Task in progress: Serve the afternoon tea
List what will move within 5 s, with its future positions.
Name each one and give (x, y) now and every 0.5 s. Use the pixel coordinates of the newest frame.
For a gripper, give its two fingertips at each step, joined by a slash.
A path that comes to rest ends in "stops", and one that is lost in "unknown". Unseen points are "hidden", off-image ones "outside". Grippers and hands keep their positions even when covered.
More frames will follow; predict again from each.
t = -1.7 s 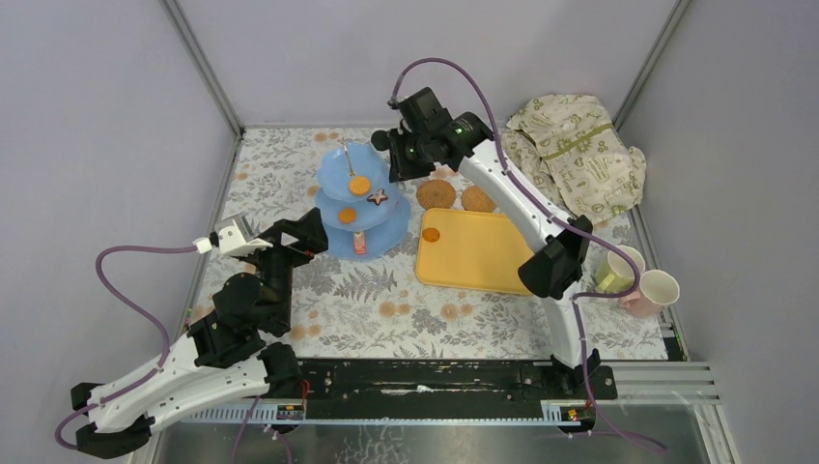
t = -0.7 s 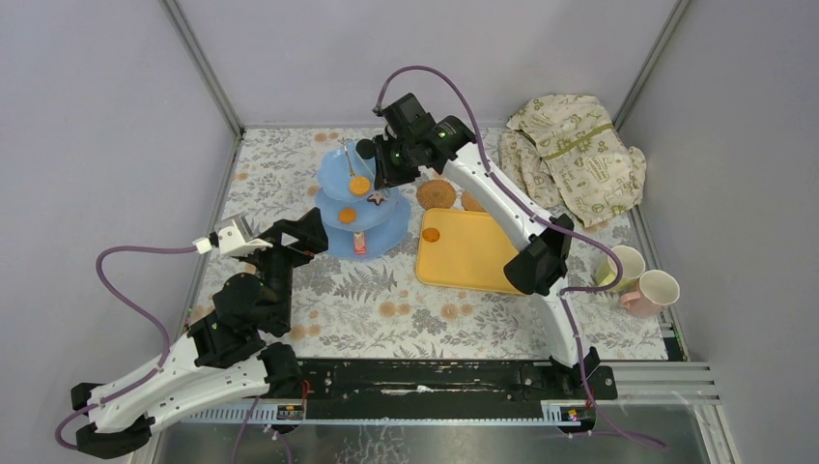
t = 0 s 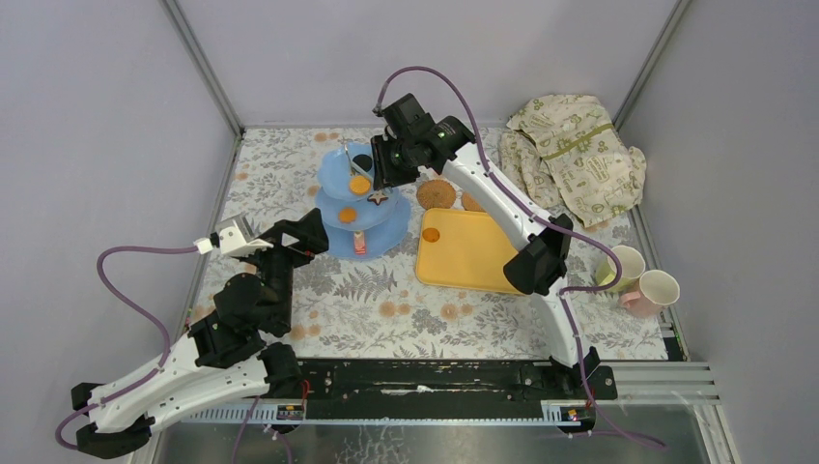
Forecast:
light blue tongs: (370, 174) (368, 170) (372, 168) (391, 179) (416, 204) (444, 249) (448, 263) (452, 274) stops
right gripper: (374, 188)/(383, 182) (372, 184)/(382, 177) (376, 183)/(386, 175) (395, 193)/(405, 186) (421, 216)/(431, 209) (450, 259)/(458, 251) (446, 261)/(460, 253) (441, 264)/(460, 255) (438, 265)/(457, 255) stops

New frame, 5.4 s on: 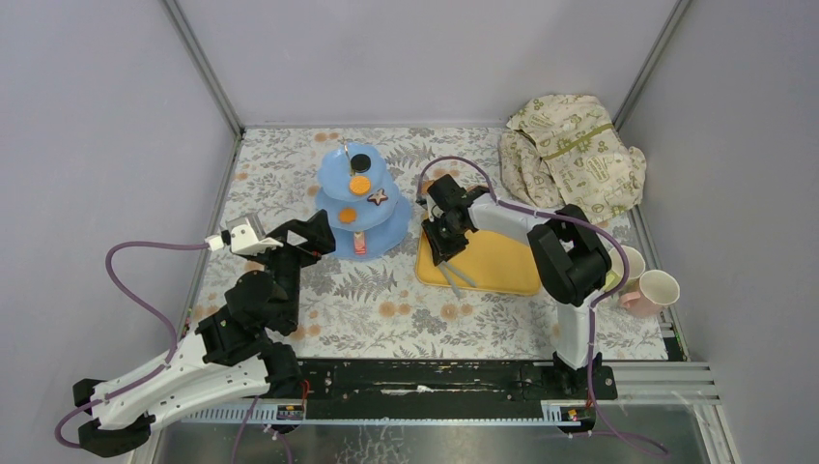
light blue tongs: (452, 274) (456, 273) (458, 257) (459, 249) (461, 250) (463, 252) (464, 254) stops
left gripper: (325, 210)/(335, 246) (326, 210)/(335, 247) (326, 210)/(335, 247) (326, 210)/(335, 247) (329, 210)/(338, 247) (332, 211)/(341, 247) (334, 211)/(344, 246) (337, 211)/(347, 246) (340, 211)/(350, 245) stops
right gripper: (436, 265)/(449, 259) (441, 260)/(452, 255) (450, 237)/(461, 235) (464, 230)/(476, 236) (464, 234)/(476, 238) (463, 239)/(476, 240) (463, 243)/(475, 242) (462, 248)/(475, 244) (461, 252)/(475, 246) stops

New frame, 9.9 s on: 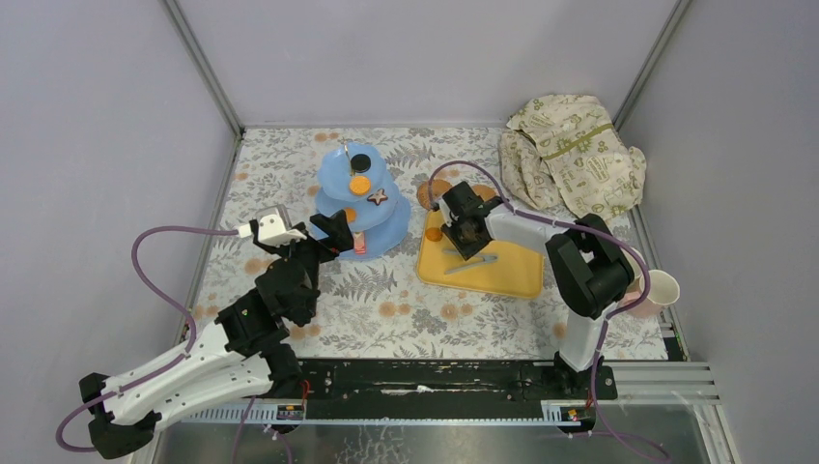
light blue tongs: (471, 261) (465, 260) (459, 253) (455, 250) stops
right gripper: (465, 260)/(477, 251) (467, 254)/(477, 248) (465, 249)/(475, 242) (460, 245)/(471, 238) (456, 241)/(468, 236) (453, 241)/(470, 235) (456, 250)/(473, 242) (454, 256)/(470, 245) (453, 258)/(468, 247) stops

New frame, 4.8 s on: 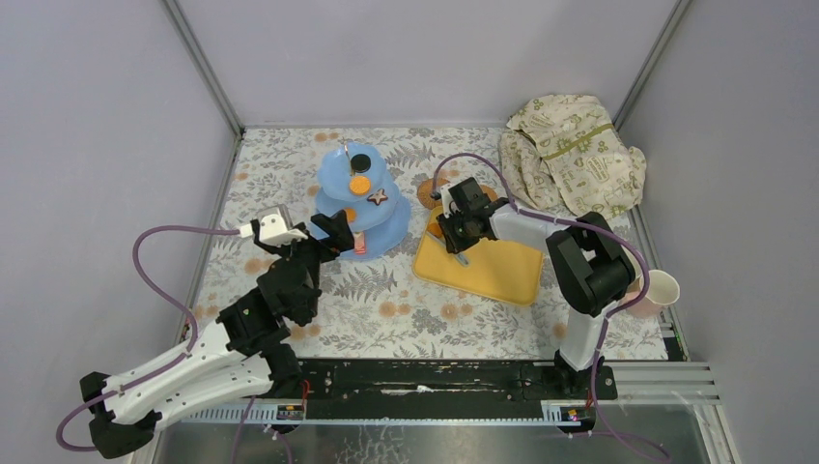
light blue tongs: (449, 249) (451, 249) (452, 236) (412, 218) (352, 209) (349, 203) (354, 214) stops
dark orange round cookie: (436, 229) (437, 230) (436, 216) (392, 195) (337, 187) (334, 181) (339, 194) stops
left gripper: (343, 210)/(353, 245) (337, 209)/(349, 243) (325, 205)/(341, 236) (316, 193)/(334, 222) (290, 174)/(313, 198) (283, 156)/(300, 175) (292, 174)/(291, 190) (310, 183)/(302, 198) (320, 188)/(313, 201) (321, 190)/(315, 201) (322, 196)/(317, 205)
right gripper: (452, 254)/(462, 247) (453, 255)/(462, 247) (453, 244)/(462, 237) (417, 231)/(427, 223) (361, 227)/(371, 219) (357, 223)/(367, 215) (362, 233)/(372, 226) stops

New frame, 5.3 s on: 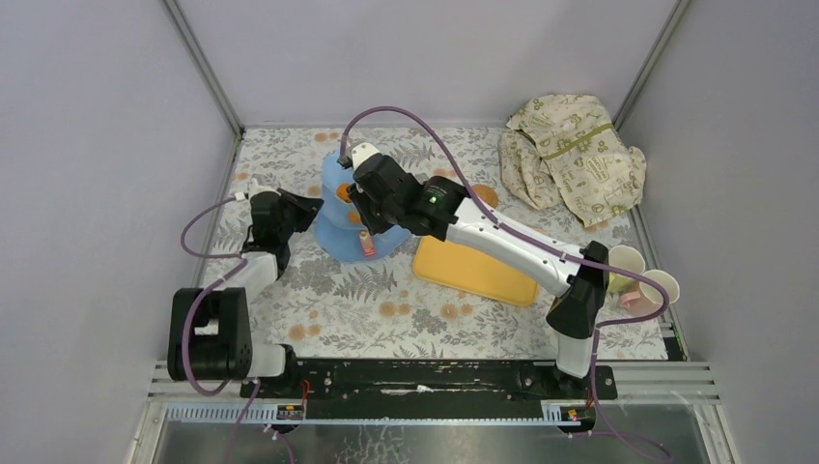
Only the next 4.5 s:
pink cake slice: (367, 244) (374, 244) (381, 244) (386, 241) stops
orange round biscuit: (354, 218) (361, 219) (365, 220) hidden hidden (380, 218) stops
left gripper: (322, 200)/(319, 208) (326, 210)/(323, 218) (331, 217)/(330, 227) (339, 222)/(338, 232) (342, 223)/(342, 233) (334, 216)/(337, 229) (322, 211)/(327, 228) stops
right gripper: (370, 235)/(380, 227) (371, 235)/(382, 227) (373, 234)/(383, 226) (373, 231)/(384, 223) (369, 228)/(380, 220) (362, 223)/(373, 215) stops

